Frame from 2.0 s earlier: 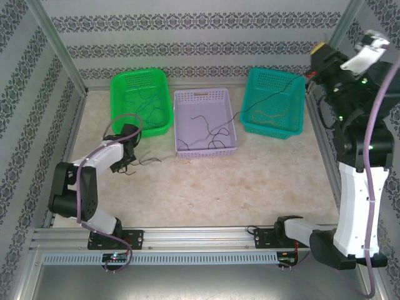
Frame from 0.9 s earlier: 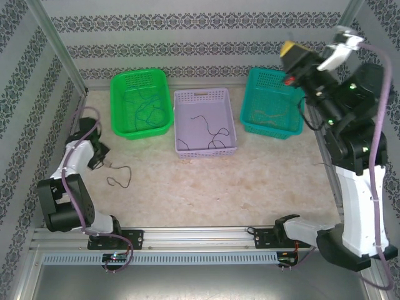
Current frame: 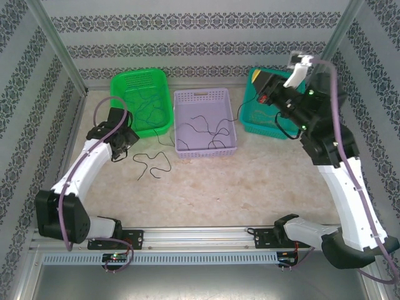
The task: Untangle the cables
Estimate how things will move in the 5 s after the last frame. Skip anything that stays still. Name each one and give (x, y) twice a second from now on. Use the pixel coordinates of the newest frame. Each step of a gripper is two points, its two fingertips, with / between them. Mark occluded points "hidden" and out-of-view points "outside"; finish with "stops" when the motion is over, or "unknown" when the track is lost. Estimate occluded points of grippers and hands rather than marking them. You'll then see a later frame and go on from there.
thin black cable: (204, 130) (215, 139) (243, 150) (272, 161) (267, 164) (269, 165) (270, 166) (271, 165) (245, 143) (219, 122) (214, 117)
robot's left gripper: (119, 150)/(131, 139) (128, 156)/(140, 146) (162, 170)/(172, 158) (178, 173)/(186, 164) (232, 171)/(243, 167) (236, 194)/(243, 185) (243, 200)/(249, 191) (245, 197)/(245, 197) (185, 171)/(185, 171) (125, 176)/(125, 176) (149, 146)/(149, 146)
robot's right gripper: (256, 73)/(256, 73) (263, 92)/(264, 92) (281, 91)/(281, 91) (274, 105)/(274, 105) (277, 113)/(278, 114) (283, 117)/(283, 117) (284, 118)/(285, 118) (286, 119)/(287, 119) (301, 91)/(301, 92) (311, 58)/(312, 59) (272, 33)/(272, 34)

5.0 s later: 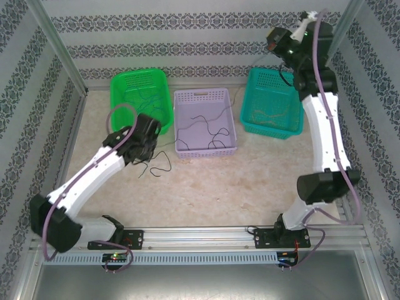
thin black cable: (214, 117) (221, 111) (212, 126) (208, 132) stops
thin black cable: (153, 163) (153, 163) (153, 163) (153, 163) (153, 163) (153, 163) (153, 163) (153, 163) (153, 162) (153, 139) (152, 120)
robot's left gripper: (150, 145)/(150, 144) (192, 130)/(193, 130) (185, 129)/(197, 120) (133, 165)/(140, 155) (137, 190)/(137, 175) (139, 181)/(137, 172) (140, 175)/(140, 175) (140, 177)/(140, 177) (140, 176)/(140, 176) (122, 107)/(122, 107) (104, 63)/(104, 63)
robot's right gripper: (271, 33)/(271, 33) (224, 49)/(225, 49) (208, 88)/(211, 89) (209, 83)/(220, 85) (176, 158)/(185, 155) (168, 166)/(176, 164) (160, 176)/(167, 174) (157, 178)/(164, 176) (158, 179)/(158, 179) (186, 184)/(186, 184) (204, 180)/(204, 180)

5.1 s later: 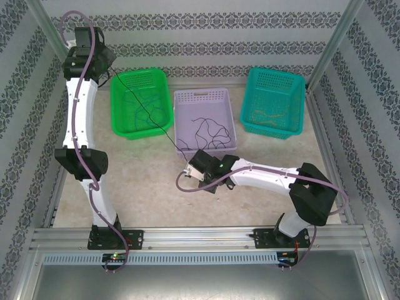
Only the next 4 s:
thin black cable: (151, 119) (150, 118) (168, 112) (179, 114) (189, 115) (200, 117) (207, 121) stops
robot's left gripper: (103, 60)/(103, 59) (95, 63)/(96, 63) (114, 60)/(114, 60) (177, 74)/(177, 73) (186, 92)/(186, 92) (180, 96)/(190, 90) (171, 78)/(186, 68) (124, 126)/(148, 117) (103, 164)/(126, 160)
robot's right gripper: (206, 180)/(206, 179) (211, 178)/(211, 178) (223, 166)/(224, 165) (227, 142)/(227, 142) (216, 142)/(216, 142) (204, 144)/(210, 142) (222, 121)/(234, 120) (268, 132)/(292, 138) (263, 146)/(285, 149)

